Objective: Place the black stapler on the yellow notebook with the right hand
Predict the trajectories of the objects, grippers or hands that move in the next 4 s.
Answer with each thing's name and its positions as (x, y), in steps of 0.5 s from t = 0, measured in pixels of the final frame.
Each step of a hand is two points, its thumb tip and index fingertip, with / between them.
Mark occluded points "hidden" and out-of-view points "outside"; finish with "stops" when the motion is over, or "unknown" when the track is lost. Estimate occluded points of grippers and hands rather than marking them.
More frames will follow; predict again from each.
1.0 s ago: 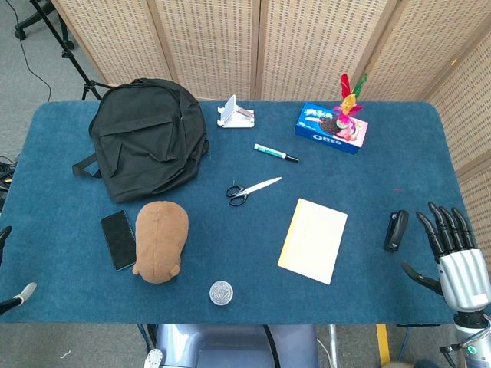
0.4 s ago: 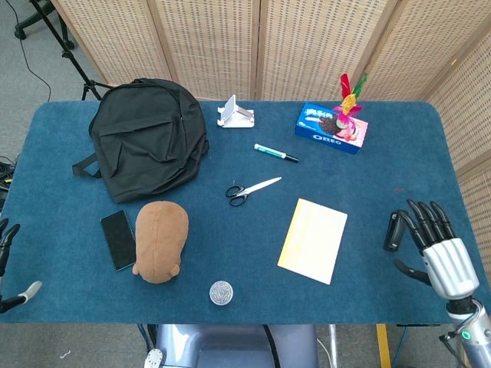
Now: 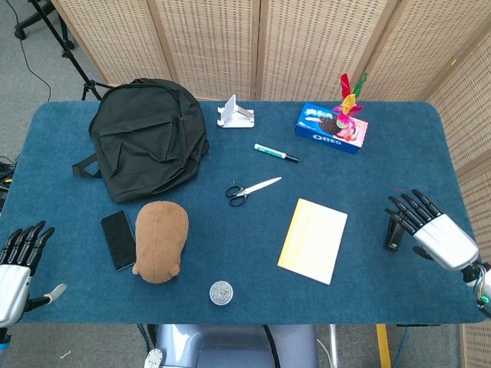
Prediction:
black stapler: (396, 231) (396, 231) (393, 229) (383, 221) (344, 216) (314, 230) (311, 240) stops
left robot hand: (64, 286)/(54, 228) (69, 280)/(59, 223) (72, 278)/(62, 222) (70, 276)/(59, 219) (68, 276)/(55, 219) (64, 276)/(48, 219) stops
right robot hand: (414, 248)/(386, 210) (394, 245)/(374, 215) (390, 241)/(380, 226) (382, 234)/(371, 225) (345, 229)/(334, 225) (317, 242)/(303, 242) (312, 253)/(290, 247) (319, 256)/(291, 235) (351, 261)/(339, 219)

